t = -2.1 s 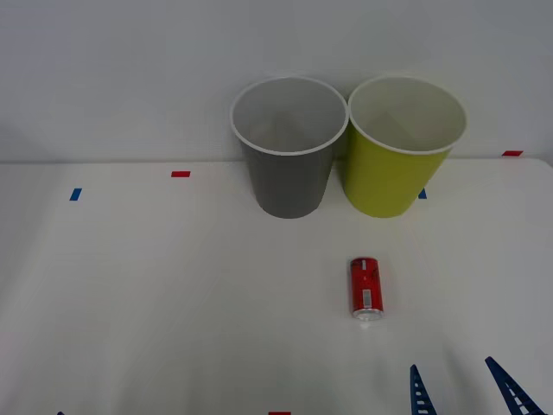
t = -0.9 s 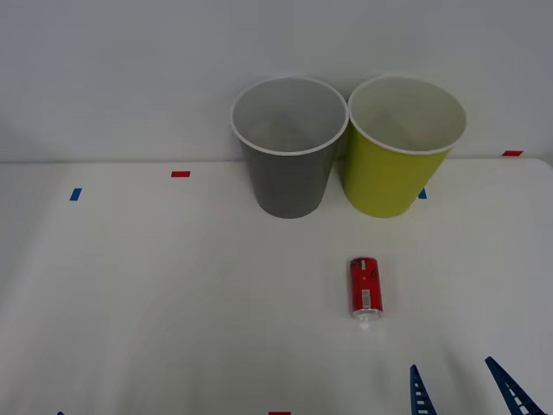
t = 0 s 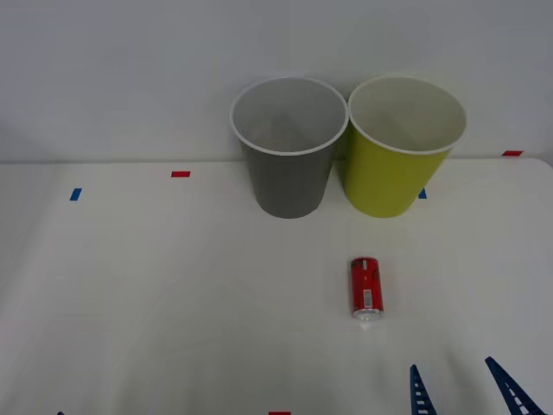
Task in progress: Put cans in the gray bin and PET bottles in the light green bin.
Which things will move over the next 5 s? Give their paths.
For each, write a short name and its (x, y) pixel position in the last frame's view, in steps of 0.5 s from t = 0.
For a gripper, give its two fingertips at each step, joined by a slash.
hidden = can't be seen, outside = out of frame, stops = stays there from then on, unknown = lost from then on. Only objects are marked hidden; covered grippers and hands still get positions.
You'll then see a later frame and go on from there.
robot's right gripper: (417, 369)/(487, 361) (417, 369)/(486, 361) (411, 361)/(475, 353) (405, 331)/(465, 319) (390, 301)/(445, 292) (396, 292)/(456, 294) (378, 293)/(440, 300) (357, 303)/(419, 300) (336, 292)/(395, 285) (332, 278)/(388, 278) (338, 266)/(392, 271)

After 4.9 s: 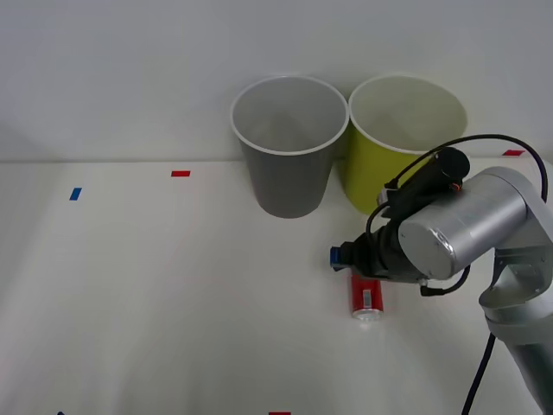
red soda can: (366, 289) (365, 289) (367, 289) (365, 289) (364, 289) (363, 290) (361, 285) (360, 266) (353, 237) (364, 209) (361, 211)
robot's right gripper: (337, 267)/(391, 271) (342, 266)/(394, 274) (335, 272)/(385, 282) (334, 273)/(384, 283) (346, 275)/(372, 279) (358, 280)/(359, 280) (353, 272)/(354, 273) (351, 252)/(352, 252) (343, 217)/(344, 217) (354, 185)/(355, 185) (351, 188)/(352, 188)

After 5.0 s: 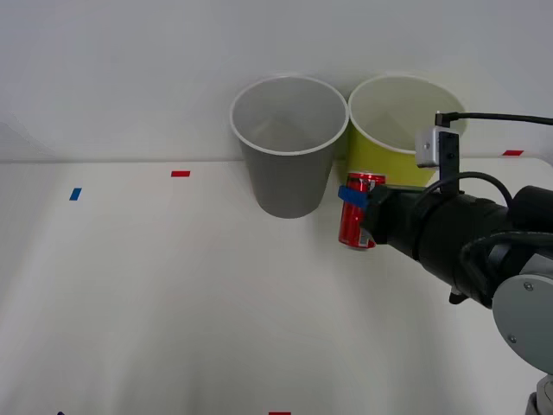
red soda can: (361, 211) (364, 211) (363, 200) (338, 153) (307, 106) (284, 78) (283, 69) (287, 69) (290, 66) hidden hidden
robot's right gripper: (351, 188)/(352, 188) (346, 188)/(347, 188) (352, 183)/(352, 183) (323, 127)/(324, 126) (293, 76)/(295, 76) (267, 49)/(268, 49) (270, 44)/(271, 44) (275, 45)/(276, 45) (274, 44)/(286, 42) (254, 47)/(309, 39) (261, 49)/(319, 37)

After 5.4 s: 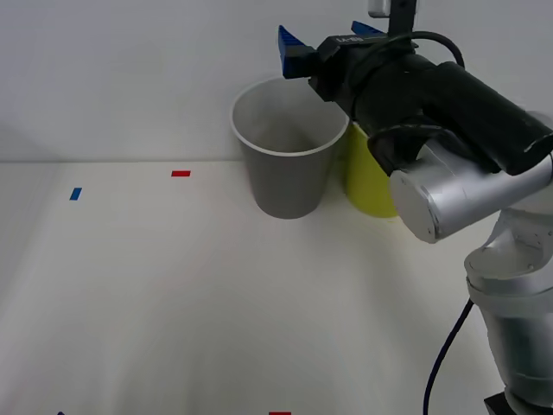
robot's right gripper: (282, 26)/(350, 22) (329, 40)/(401, 39) (391, 73)/(466, 75) (441, 109)/(513, 117) (442, 108)/(516, 107) (443, 176)/(514, 163) (450, 251)/(521, 234) (452, 324)/(515, 309) (447, 383)/(510, 366) (440, 412)/(501, 394) (442, 413)/(503, 396)

